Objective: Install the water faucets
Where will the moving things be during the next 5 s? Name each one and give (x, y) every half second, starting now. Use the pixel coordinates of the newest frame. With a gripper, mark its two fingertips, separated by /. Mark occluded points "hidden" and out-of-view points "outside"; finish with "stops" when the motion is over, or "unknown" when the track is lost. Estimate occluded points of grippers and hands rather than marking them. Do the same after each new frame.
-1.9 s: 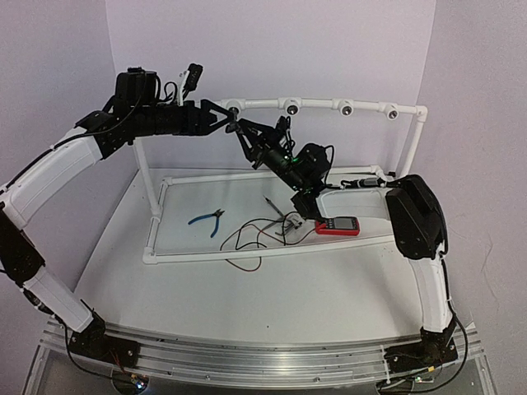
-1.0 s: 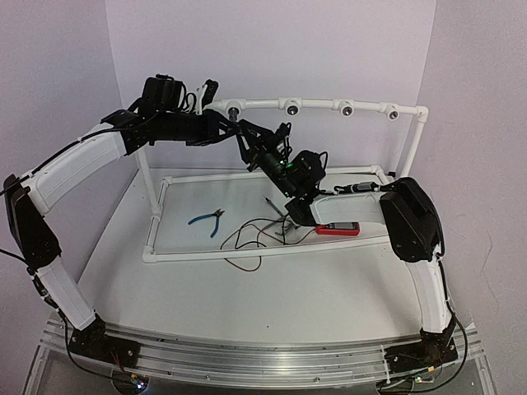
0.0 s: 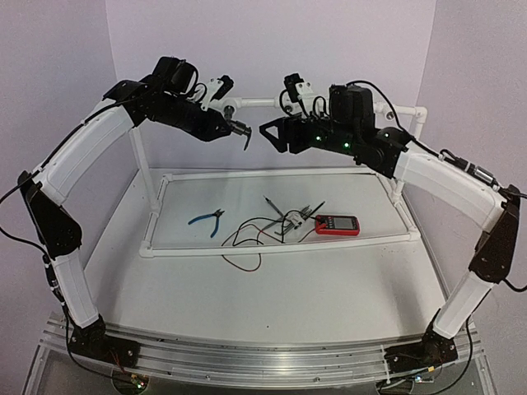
gray metal faucet: (239, 128) (236, 128) (233, 127) (225, 127) (218, 127) (212, 126) (209, 126) stops
robot's left gripper: (224, 131)/(228, 133) (224, 131)/(228, 134) (221, 129)/(225, 132) (214, 126)/(218, 129) (213, 114)/(223, 120) (202, 104)/(220, 114) (175, 114)/(194, 121) (179, 138)/(192, 136) (186, 142)/(194, 140) (195, 142)/(197, 141) (192, 137)/(193, 137)
robot's right gripper: (262, 129)/(282, 122) (241, 136)/(252, 125) (234, 134)/(241, 128) (223, 136)/(231, 131) (216, 137)/(224, 135) (207, 138)/(214, 137) (204, 146)/(210, 146) (209, 161)/(220, 160) (214, 111)/(231, 111) (201, 116)/(217, 116) (210, 132)/(220, 132)

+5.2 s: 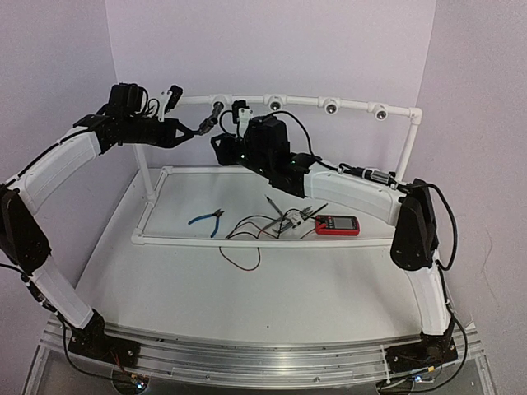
gray metal faucet: (207, 123) (205, 120) (205, 116) (207, 112) (210, 110) (212, 109) stops
robot's left gripper: (191, 135)/(192, 135) (188, 127)/(189, 128) (191, 118)/(192, 119) (195, 109)/(196, 111) (205, 100)/(206, 103) (218, 88)/(224, 108) (169, 73)/(191, 87) (181, 123)/(201, 124) (195, 121)/(212, 121) (202, 120)/(217, 121) (208, 108)/(219, 109)
robot's right gripper: (213, 140)/(222, 140) (210, 149)/(226, 149) (215, 119)/(230, 124) (215, 112)/(224, 119) (216, 114)/(220, 119) (218, 116)/(224, 124) (227, 125)/(237, 132) (270, 94)/(295, 83) (299, 111)/(308, 85) (295, 100)/(296, 91) (296, 101)/(297, 93)

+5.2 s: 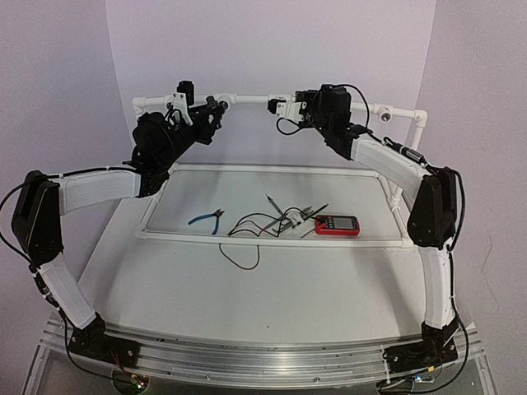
gray metal faucet: (217, 109) (225, 110) (231, 111) (231, 112) (231, 112) (231, 112) (231, 112) (232, 112) (234, 113) (234, 117) (232, 121)
robot's left gripper: (212, 107)/(219, 108) (222, 108)/(228, 114) (235, 105)/(236, 123) (225, 110)/(228, 141) (185, 103)/(198, 116) (197, 124)/(203, 120) (203, 126)/(208, 126) (214, 125)/(219, 131) (220, 122)/(222, 125) (218, 119)/(221, 122) (218, 118)/(220, 121)
robot's right gripper: (296, 101)/(297, 93) (300, 102)/(301, 94) (302, 102)/(303, 94) (302, 103)/(304, 94) (302, 103)/(305, 94) (301, 119)/(315, 89) (299, 96)/(319, 77) (238, 97)/(253, 105) (238, 107)/(246, 113) (239, 115)/(245, 124) (239, 116)/(244, 129)

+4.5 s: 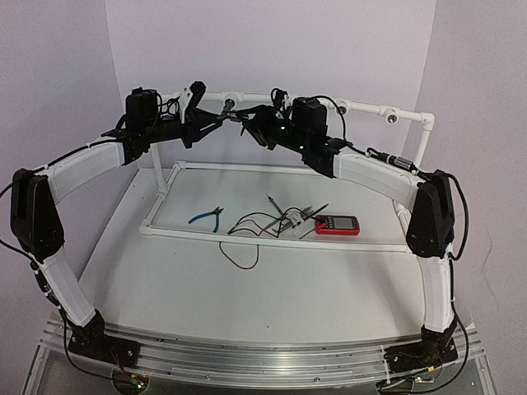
gray metal faucet: (234, 117) (232, 121) (231, 122) (230, 122) (228, 123) (225, 123) stops
robot's left gripper: (218, 119)/(221, 122) (218, 118)/(220, 121) (204, 97)/(212, 107) (200, 117)/(205, 121) (215, 112)/(219, 115) (226, 107)/(229, 110) (193, 99)/(205, 107) (208, 144)/(219, 149) (217, 146)/(222, 147) (215, 142)/(217, 143) (211, 138)/(213, 140)
robot's right gripper: (239, 115)/(245, 124) (239, 116)/(244, 129) (240, 122)/(248, 134) (249, 115)/(251, 116) (238, 129)/(238, 129) (231, 126)/(231, 126) (240, 125)/(244, 127) (242, 99)/(252, 106) (230, 97)/(240, 103) (218, 110)/(227, 112) (227, 113)/(233, 114)

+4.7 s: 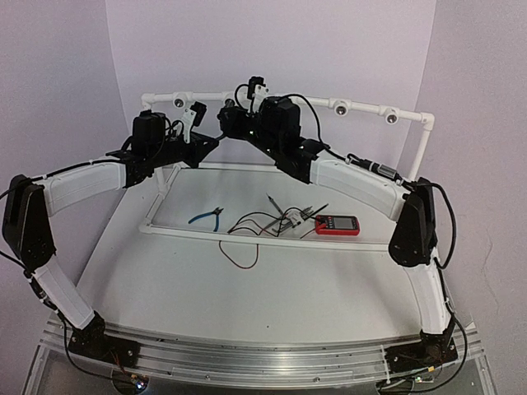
gray metal faucet: (225, 122) (222, 120) (220, 117) (218, 114) (219, 109) (220, 109) (221, 109) (221, 109) (221, 109) (222, 109) (227, 107)
robot's left gripper: (214, 141)/(216, 143) (206, 133)/(208, 135) (203, 125)/(205, 128) (204, 119)/(205, 122) (207, 104)/(208, 107) (214, 97)/(216, 101) (209, 85)/(218, 105) (167, 78)/(186, 89) (197, 124)/(214, 125) (204, 112)/(220, 112) (221, 103)/(228, 104)
robot's right gripper: (223, 112)/(230, 114) (228, 113)/(236, 115) (231, 117)/(240, 119) (228, 107)/(237, 110) (231, 115)/(237, 117) (227, 128)/(233, 131) (227, 140)/(234, 142) (244, 116)/(256, 117) (257, 120)/(270, 120) (261, 121)/(274, 120) (265, 122)/(278, 121)

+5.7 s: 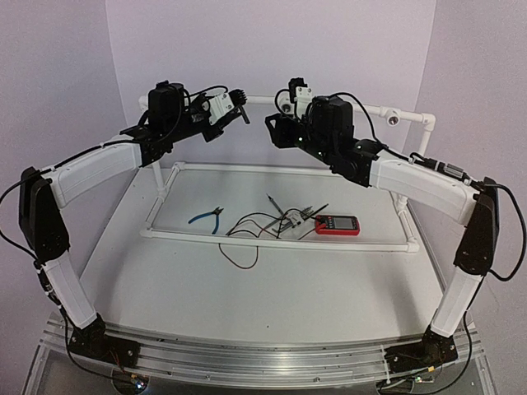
gray metal faucet: (234, 109) (233, 109) (233, 110) (235, 114) (234, 121) (230, 122) (226, 121) (226, 122) (225, 122) (222, 121) (219, 121)
robot's left gripper: (234, 105)/(238, 115) (234, 102)/(238, 129) (188, 99)/(199, 118) (190, 114)/(201, 127) (204, 128)/(212, 137) (210, 119)/(218, 130) (210, 119)/(219, 132) (221, 137)/(231, 146) (224, 142)/(225, 142) (212, 135)/(213, 137) (210, 129)/(210, 131)
robot's right gripper: (267, 120)/(280, 120) (262, 117)/(280, 117) (236, 90)/(252, 93) (243, 104)/(247, 107) (246, 113)/(250, 118) (240, 119)/(245, 127) (235, 119)/(240, 127) (241, 135)/(251, 142) (249, 125)/(260, 131) (242, 123)/(253, 129) (237, 118)/(249, 125)

